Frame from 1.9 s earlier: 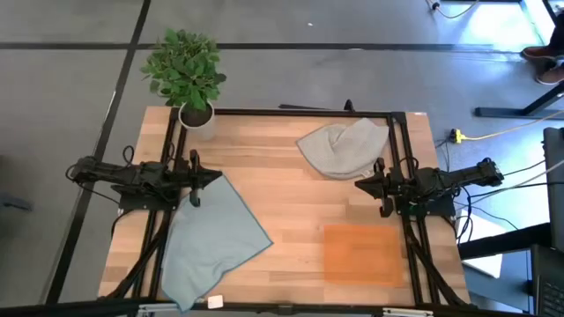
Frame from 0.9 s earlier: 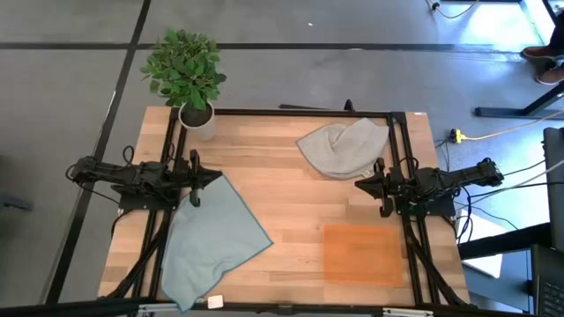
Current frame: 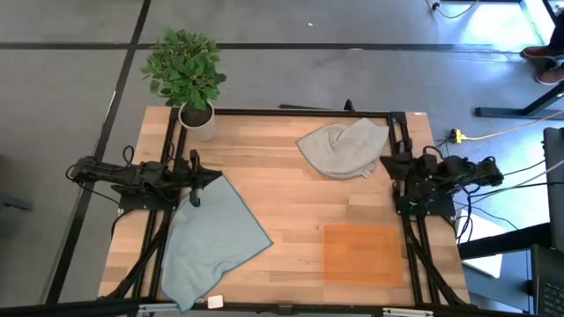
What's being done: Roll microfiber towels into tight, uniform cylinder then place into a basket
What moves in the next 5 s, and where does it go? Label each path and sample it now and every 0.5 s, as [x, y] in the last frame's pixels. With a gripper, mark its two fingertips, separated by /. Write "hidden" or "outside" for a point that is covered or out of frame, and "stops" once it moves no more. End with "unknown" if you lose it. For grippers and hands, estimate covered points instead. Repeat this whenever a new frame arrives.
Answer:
robot's left gripper: [222, 174]/[222, 174] [220, 167]/[220, 167] [221, 157]/[221, 157] [235, 148]/[235, 148] stops
robot's right gripper: [380, 156]/[380, 156] [367, 152]/[367, 152] [367, 159]/[367, 158] [376, 171]/[377, 171] [377, 169]/[384, 169] [374, 163]/[382, 163] [369, 164]/[377, 162] [371, 172]/[379, 171] [371, 168]/[379, 166] [368, 167]/[372, 166] [369, 168]/[369, 168]

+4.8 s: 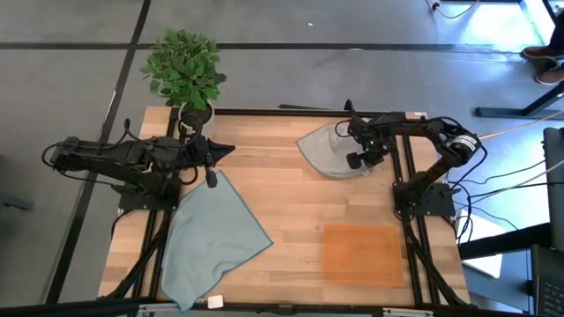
gray microfiber towel: [344, 149] [341, 151] [339, 153] [336, 154] [331, 157] [330, 159] [329, 166] [328, 172] stops
robot's left gripper: [236, 148]/[236, 148] [236, 148]/[236, 148] [241, 152]/[241, 152] [248, 156]/[248, 156] [259, 166]/[259, 166] [260, 162]/[260, 163] [272, 165]/[273, 167] [282, 156]/[284, 158] [282, 158]/[282, 161] [285, 161]/[286, 164] [285, 154]/[287, 155]
robot's right gripper: [370, 167]/[370, 167] [364, 171]/[364, 171] [359, 176]/[359, 176] [345, 174]/[345, 174] [333, 175]/[333, 175] [333, 176]/[333, 176] [339, 187]/[339, 186] [340, 193]/[340, 193] stops

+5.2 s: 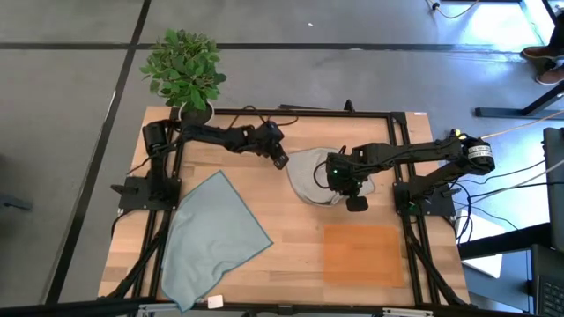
gray microfiber towel: [327, 174] [327, 174] [327, 174] [327, 174] [326, 175] [321, 171] [310, 158] [299, 145] [292, 139] [289, 134] [290, 116]
robot's left gripper: [284, 152]/[285, 153] [285, 153]/[287, 155] [286, 156]/[288, 157] [290, 159]/[290, 159] [288, 157]/[288, 157] [277, 153]/[277, 153] [263, 141]/[263, 141] [247, 122]/[247, 122] [240, 105]/[240, 105] [234, 99]/[234, 99] [240, 76]/[240, 77]
robot's right gripper: [341, 195]/[341, 195] [339, 195]/[339, 195] [339, 195]/[339, 195] [339, 195]/[339, 195] [342, 195]/[342, 195] [345, 193]/[345, 193] [346, 174]/[346, 174] [338, 140]/[338, 140] [345, 132]/[345, 132] [348, 121]/[348, 121] [343, 93]/[343, 93]

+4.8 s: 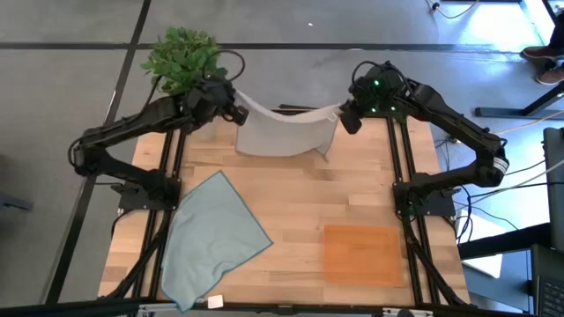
gray microfiber towel: [287, 129] [293, 98] [294, 123] [294, 149] [296, 162] [297, 165] [297, 164] [296, 158] [296, 156] stops
robot's left gripper: [236, 88]/[236, 88] [239, 72]/[239, 72] [242, 119]/[242, 119] [242, 154]/[242, 154] [246, 187]/[246, 187] [243, 196]/[243, 196] [248, 176]/[248, 176] [247, 161]/[247, 161] [246, 149]/[246, 149] [244, 145]/[244, 145] [245, 141]/[248, 142]
robot's right gripper: [340, 106]/[340, 106] [353, 84]/[353, 84] [354, 125]/[354, 125] [356, 161]/[356, 161] [352, 180]/[352, 180] [352, 188]/[352, 188] [346, 166]/[346, 166] [344, 150]/[344, 150] [341, 136]/[341, 136] [342, 132]/[343, 131] [339, 133]/[344, 127]

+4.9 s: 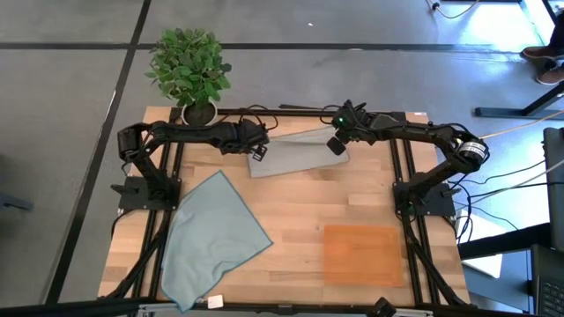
gray microfiber towel: [296, 152] [296, 151] [296, 151] [297, 157] [298, 163] [298, 168] [298, 168] [300, 171] [301, 177] stops
robot's left gripper: [246, 141]/[248, 142] [248, 148]/[252, 150] [256, 158]/[259, 161] [256, 168]/[258, 171] [261, 191]/[264, 194] [269, 193]/[271, 196] [259, 174]/[261, 178] [259, 190]/[261, 194] [266, 199]/[268, 203] [261, 197]/[263, 201] [265, 204]/[267, 207]
robot's right gripper: [339, 132]/[343, 128] [328, 152]/[332, 146] [333, 165]/[337, 158] [336, 159]/[341, 152] [337, 158]/[342, 152] [332, 159]/[336, 152] [335, 164]/[339, 158] [336, 162]/[341, 155] [333, 156]/[338, 149] [333, 162]/[338, 155] [328, 155]/[332, 149]

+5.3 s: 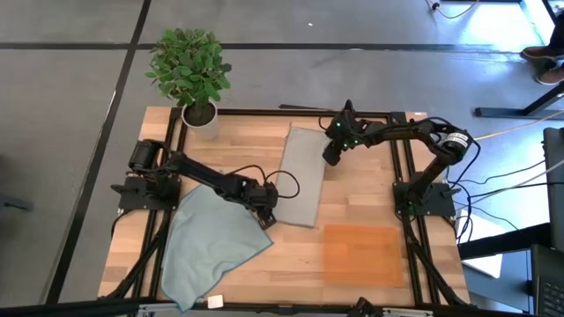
gray microfiber towel: [300, 177] [300, 177] [300, 177] [300, 177] [300, 177] [301, 172] [302, 167] stops
robot's right gripper: [325, 150]/[330, 144] [325, 163]/[326, 154] [325, 207]/[320, 198] [315, 219]/[308, 209] [312, 205]/[310, 194] [312, 177]/[314, 168] [312, 169]/[315, 161] [310, 154]/[312, 145] [328, 197]/[322, 188] [324, 208]/[318, 199] [322, 206]/[317, 197]

